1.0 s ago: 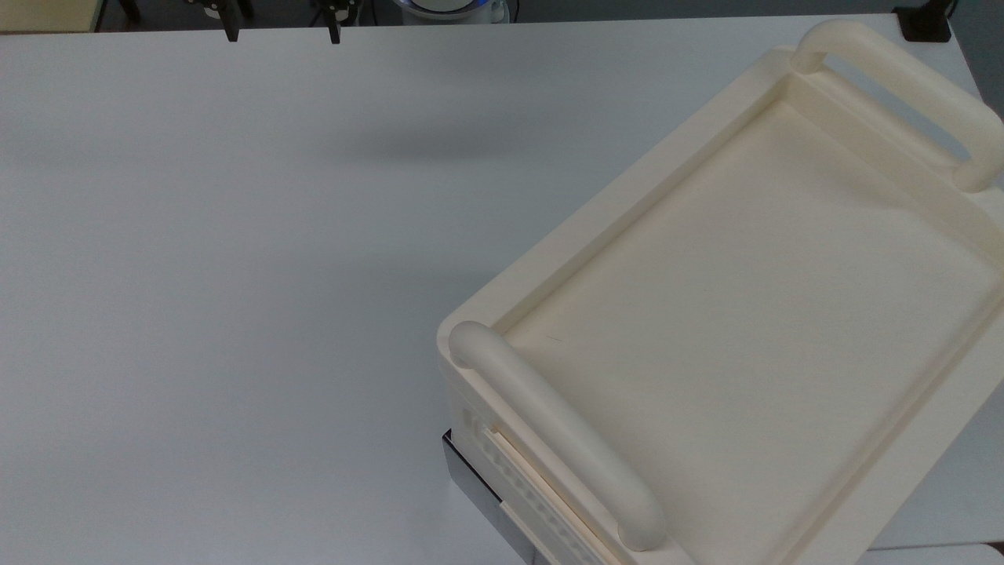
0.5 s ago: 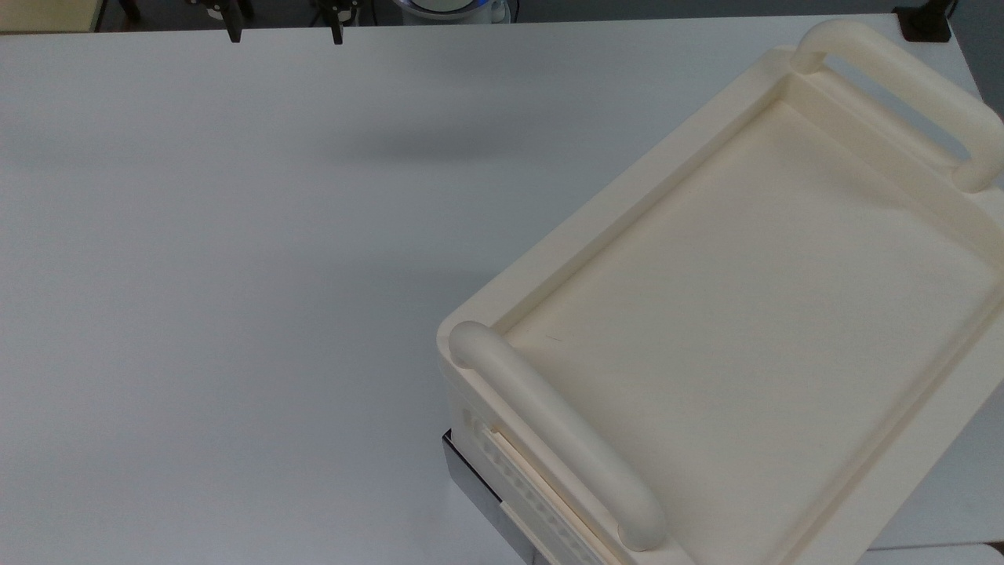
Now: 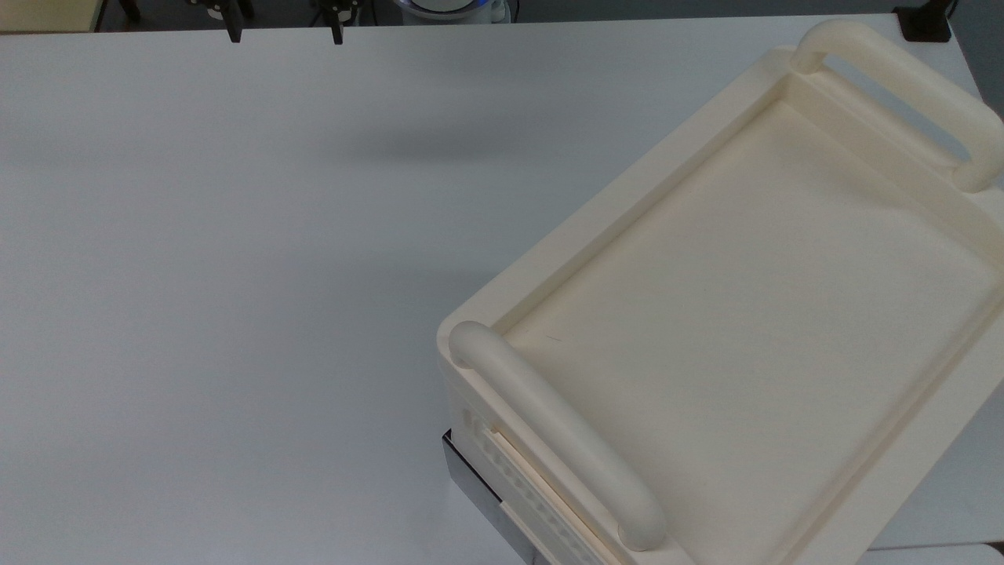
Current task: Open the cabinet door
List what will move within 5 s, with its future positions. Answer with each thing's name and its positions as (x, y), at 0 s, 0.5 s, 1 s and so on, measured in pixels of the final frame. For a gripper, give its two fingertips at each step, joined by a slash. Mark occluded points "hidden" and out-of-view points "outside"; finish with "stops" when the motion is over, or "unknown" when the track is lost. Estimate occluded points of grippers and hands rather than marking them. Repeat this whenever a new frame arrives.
gripper: (243, 45)/(336, 48) (245, 46)/(338, 48) (286, 55)/(379, 51) (410, 62)/(501, 44) (514, 102)/(602, 75) (617, 119)/(669, 95) (675, 134)/(719, 112) (683, 150)/(726, 128) (681, 166)/(723, 145) (697, 167)/(710, 160) (695, 165)/(708, 159)

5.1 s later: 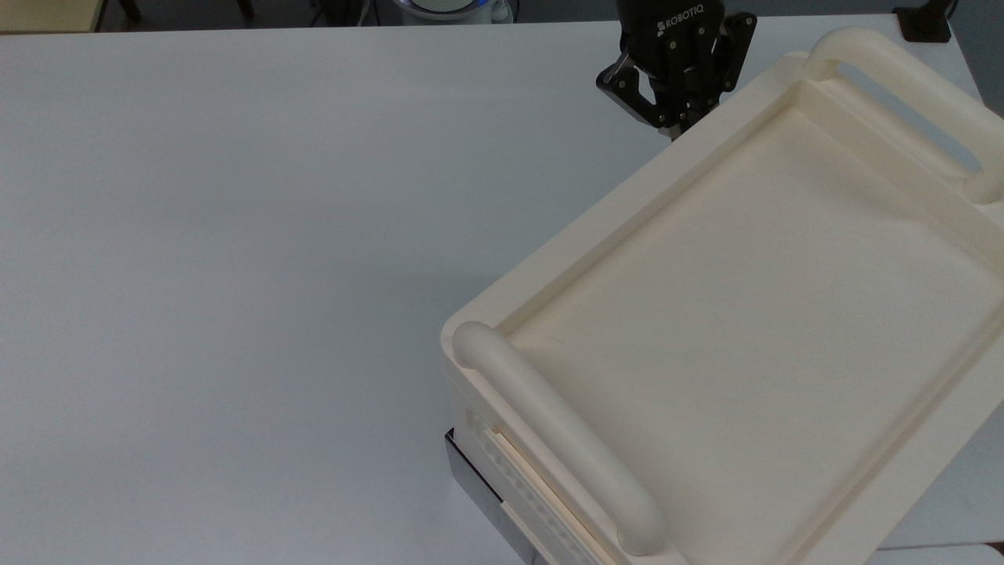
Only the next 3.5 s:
cream cabinet door with copper handle: hidden (598, 209) (543, 200) (436, 212) (364, 251) (328, 279) (320, 290) (322, 287)
gripper: (693, 164)/(706, 157) (648, 136)/(661, 129) (548, 113)/(566, 106) (291, 117)/(380, 104) (112, 71)/(210, 75) (173, 35)/(267, 34) (298, 49)/(391, 46) (317, 59)/(409, 56)

